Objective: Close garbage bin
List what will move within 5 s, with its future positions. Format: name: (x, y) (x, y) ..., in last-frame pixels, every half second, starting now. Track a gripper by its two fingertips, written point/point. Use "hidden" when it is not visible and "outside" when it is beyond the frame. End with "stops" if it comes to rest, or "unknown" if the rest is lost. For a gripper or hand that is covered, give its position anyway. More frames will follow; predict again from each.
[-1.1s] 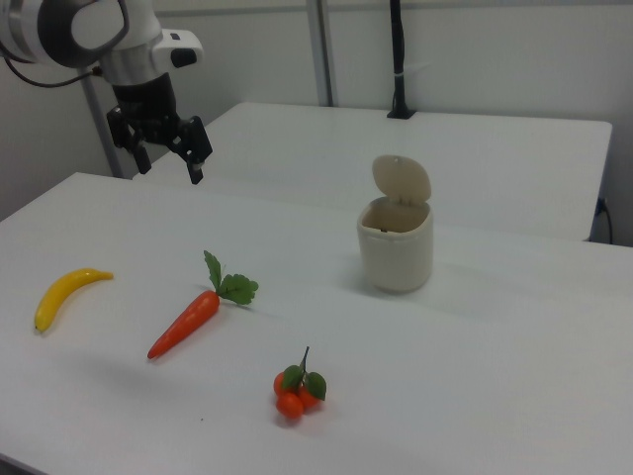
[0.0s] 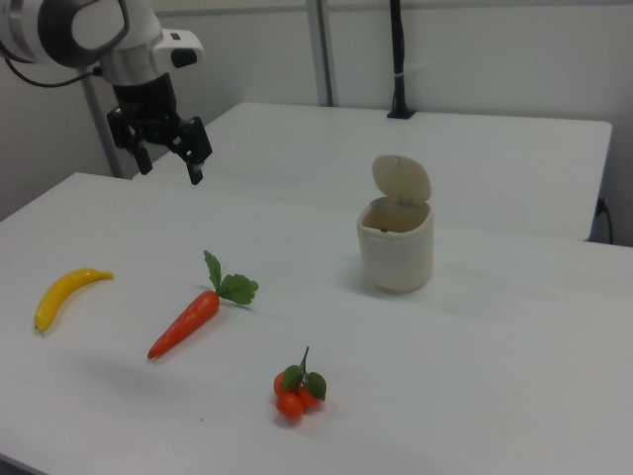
gripper: (197, 181)/(151, 173) (178, 184)/(171, 183) (181, 176)/(181, 176) (222, 164)/(221, 164) (293, 126)/(293, 126) (335, 111)/(334, 110) (370, 113)/(370, 112) (400, 136)/(399, 135) (406, 141)/(406, 141) (406, 142)/(405, 142) (406, 153)/(406, 152)

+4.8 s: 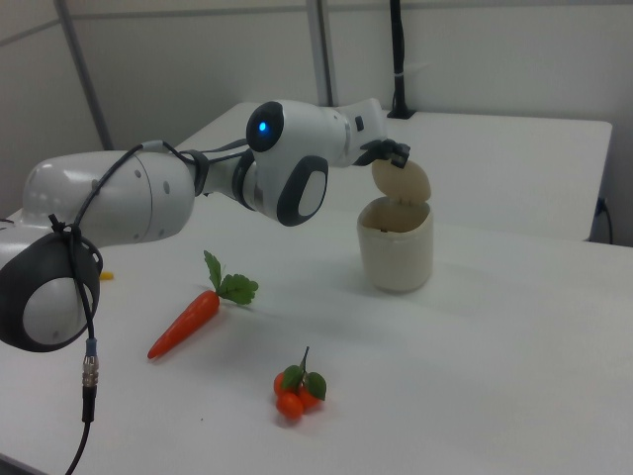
cream garbage bin lid: (402, 180) (402, 185) (401, 191) (398, 197) (395, 203) (393, 209) stops
gripper: (406, 151)/(406, 151) (405, 160)/(405, 160) (394, 176)/(393, 175) (387, 186)/(386, 186) (383, 206)/(383, 205) (381, 213)/(381, 213) (381, 213)/(381, 212) (350, 197)/(350, 197) (295, 196)/(282, 189) (231, 184)/(192, 165) (187, 176)/(149, 158)

